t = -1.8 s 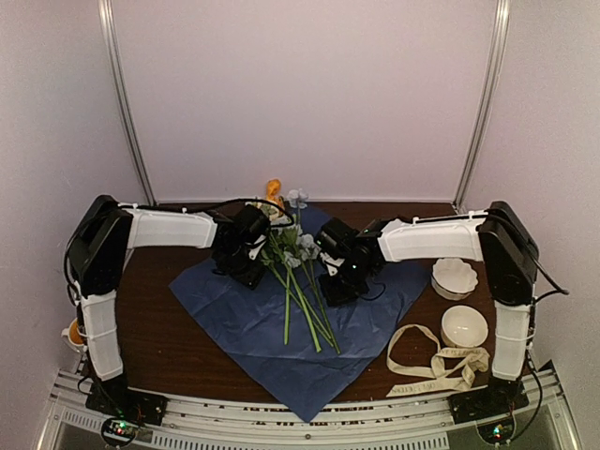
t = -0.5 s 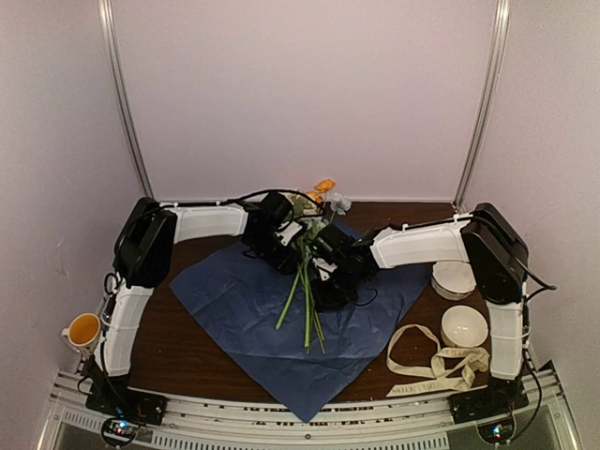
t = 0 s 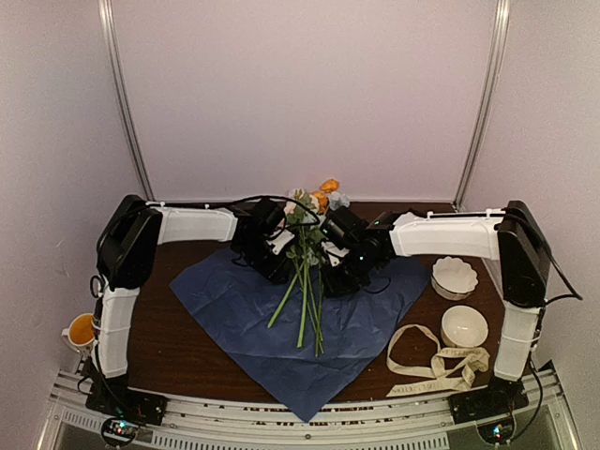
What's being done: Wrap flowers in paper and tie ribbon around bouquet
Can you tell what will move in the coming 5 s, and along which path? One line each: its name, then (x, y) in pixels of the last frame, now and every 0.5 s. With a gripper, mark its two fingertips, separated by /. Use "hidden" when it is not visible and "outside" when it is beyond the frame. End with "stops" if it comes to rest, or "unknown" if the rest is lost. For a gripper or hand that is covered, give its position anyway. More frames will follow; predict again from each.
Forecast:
blue wrapping paper: (302, 306) (302, 306) (302, 306) (302, 306) (302, 303) (300, 293) stops
robot's left gripper: (271, 270)/(287, 282) (278, 297)/(294, 312) (264, 284)/(285, 305) (247, 276)/(270, 299) (241, 266)/(266, 290) (246, 281)/(261, 310) (270, 314)/(277, 346) (267, 310)/(276, 329) (277, 323)/(277, 324) (275, 330)/(275, 330) (266, 322)/(273, 329)
robot's right gripper: (327, 295)/(332, 294) (351, 316)/(356, 314) (331, 345)/(338, 326) (343, 402)/(333, 382) (327, 380)/(327, 380) (319, 342)/(319, 342) (319, 326)/(319, 326) (319, 323)/(319, 322) (325, 315)/(327, 311) (310, 307)/(311, 307) (325, 337)/(325, 337)

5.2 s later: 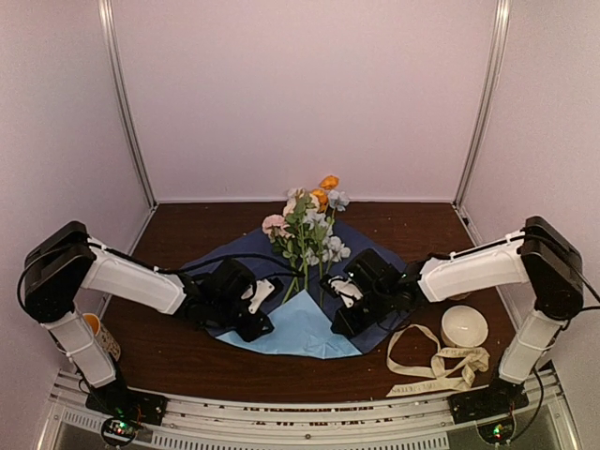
blue wrapping paper: (300, 289) (300, 289) (300, 289) (300, 289) (300, 289) (300, 289) (300, 289) (300, 289) (302, 289) (328, 286) (336, 288)
robot's left gripper: (263, 322)/(271, 329) (261, 322)/(269, 329) (257, 323)/(267, 330) (253, 322)/(266, 330) (249, 322)/(264, 330) (243, 317)/(266, 328) (197, 328)/(225, 321) (213, 325)/(230, 310) (219, 314)/(219, 314) (275, 288)/(275, 288) (293, 311)/(293, 311)
robot's right gripper: (332, 330)/(334, 329) (328, 224)/(362, 192) (302, 273)/(303, 273) (279, 328)/(279, 328) (289, 317)/(289, 317) (284, 328)/(284, 328) (285, 328)/(285, 328) (285, 328)/(285, 328) (285, 328)/(285, 328) (287, 326)/(287, 327) (304, 308)/(304, 308)

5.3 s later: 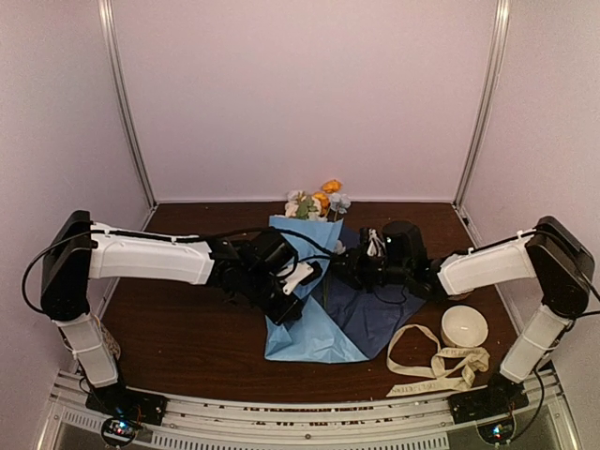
robot's left gripper: (299, 317)/(299, 317) (301, 324)/(301, 324) (300, 325)/(300, 325) (298, 324)/(302, 328) (307, 303)/(315, 318) (299, 329)/(304, 340) (301, 338)/(305, 349) stops
robot's right gripper: (327, 264)/(332, 271) (341, 233)/(353, 248) (338, 232)/(352, 247) (342, 254)/(342, 255) (350, 260)/(350, 260) (347, 256)/(347, 256) (348, 250)/(356, 254) (406, 266)/(422, 271) (394, 324)/(416, 328) (370, 350)/(391, 358) (374, 341)/(374, 341)

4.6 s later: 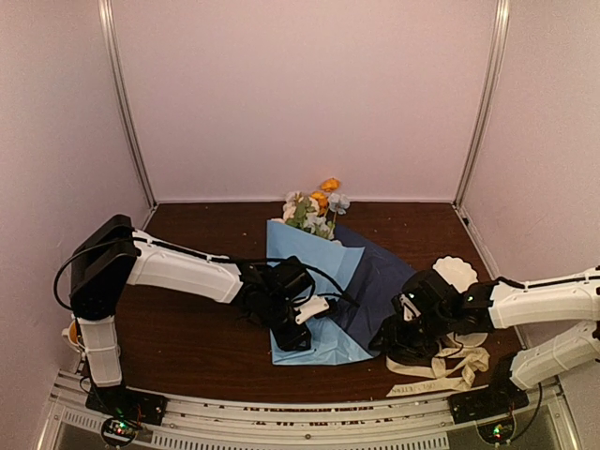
blue wrapping paper: (338, 292) (336, 290) (333, 284) (328, 282) (322, 280) (320, 280) (322, 282) (325, 281) (325, 280) (316, 282) (306, 287)
robot's left gripper: (303, 339)/(308, 350) (304, 339)/(309, 350) (307, 338)/(313, 352) (310, 335)/(317, 347) (306, 335)/(313, 348) (298, 318)/(305, 335) (281, 314)/(293, 323) (311, 293)/(323, 304) (320, 302)/(331, 312) (316, 299)/(328, 310) (273, 256)/(289, 264)
robot's right gripper: (369, 348)/(386, 355) (371, 333)/(371, 333) (358, 324)/(358, 324) (348, 326)/(348, 326) (322, 336)/(322, 336) (322, 343)/(322, 343) (326, 340)/(326, 340) (326, 337)/(326, 337) (328, 331)/(328, 331) (317, 340)/(317, 340) (312, 344)/(313, 344)

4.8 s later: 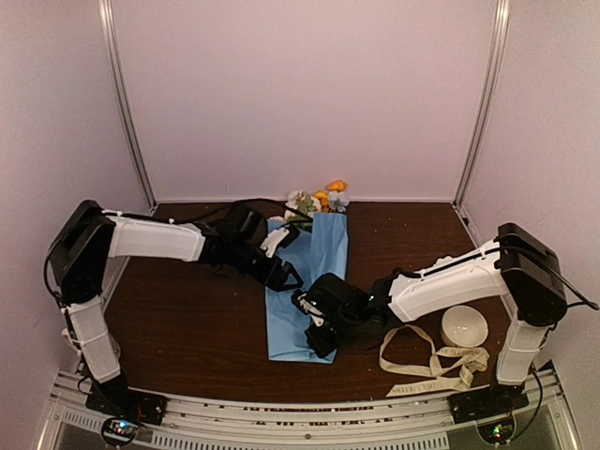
robot's left gripper: (287, 276)/(302, 285) (262, 287)/(277, 290) (286, 299)/(299, 301) (269, 274)/(285, 280) (277, 252)/(294, 264) (288, 251)/(288, 251) (279, 284)/(279, 284) (284, 280)/(284, 280) (293, 269)/(293, 269) (281, 262)/(286, 264) (241, 236)/(253, 240)
robot's right gripper: (310, 342)/(310, 342) (317, 344)/(317, 344) (309, 344)/(309, 344) (311, 349)/(311, 349) (312, 349)/(312, 349) (314, 349)/(314, 349) (320, 364)/(329, 348) (315, 329)/(328, 317) (326, 345)/(335, 338) (321, 352)/(329, 345) (320, 351)/(329, 345)

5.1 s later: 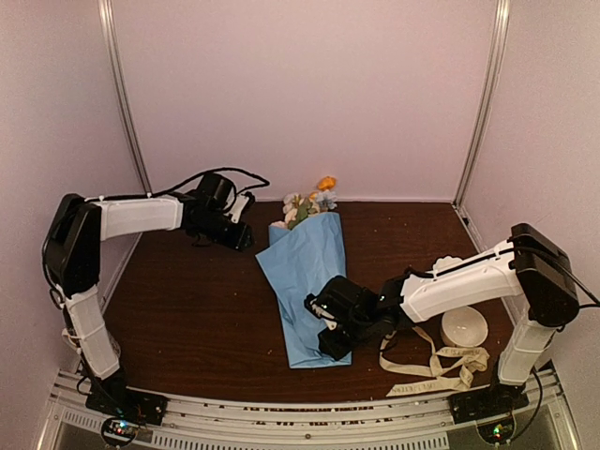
robot's left gripper: (243, 240)/(255, 245) (289, 282)/(301, 289) (290, 288)/(301, 294) stops
robot's right gripper: (320, 351)/(329, 345) (314, 350)/(323, 344) (315, 292)/(320, 293) (323, 257)/(325, 259) (344, 246)/(347, 248) (327, 303)/(330, 304) (343, 308)/(347, 308) (317, 350)/(319, 348) (320, 365)/(322, 362) (313, 363)/(315, 361) (365, 365)/(391, 347)

